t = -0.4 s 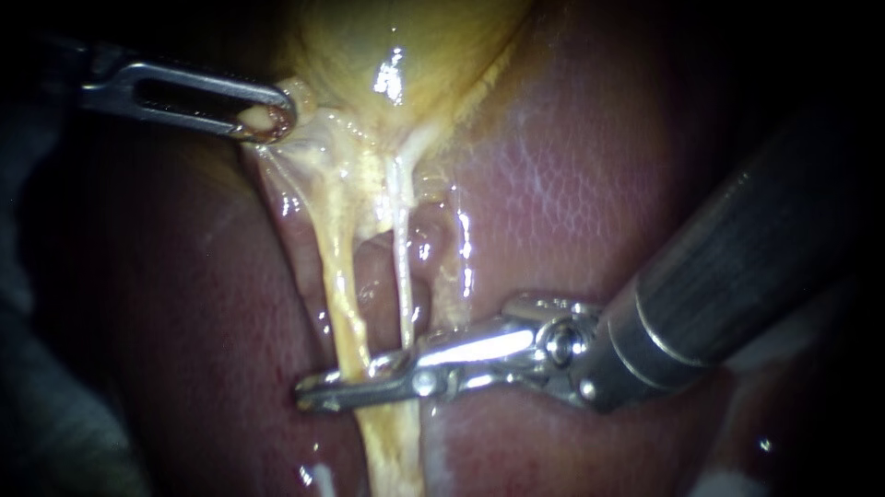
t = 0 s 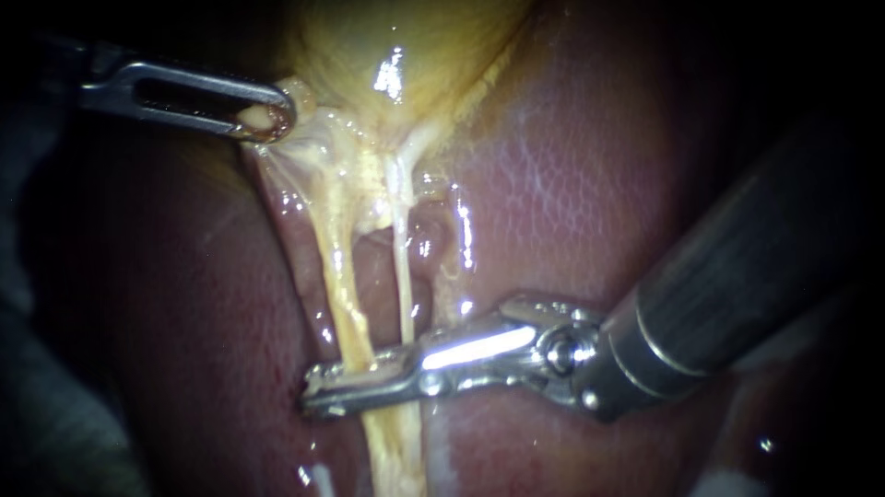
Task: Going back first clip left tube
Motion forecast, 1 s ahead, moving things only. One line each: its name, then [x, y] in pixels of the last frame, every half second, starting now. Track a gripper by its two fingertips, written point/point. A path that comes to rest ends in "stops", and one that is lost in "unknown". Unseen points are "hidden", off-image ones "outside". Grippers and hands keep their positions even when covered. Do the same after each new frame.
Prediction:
right gripper: [308, 373]/[307, 409] [344, 327]/[330, 391] [466, 267]/[461, 350]

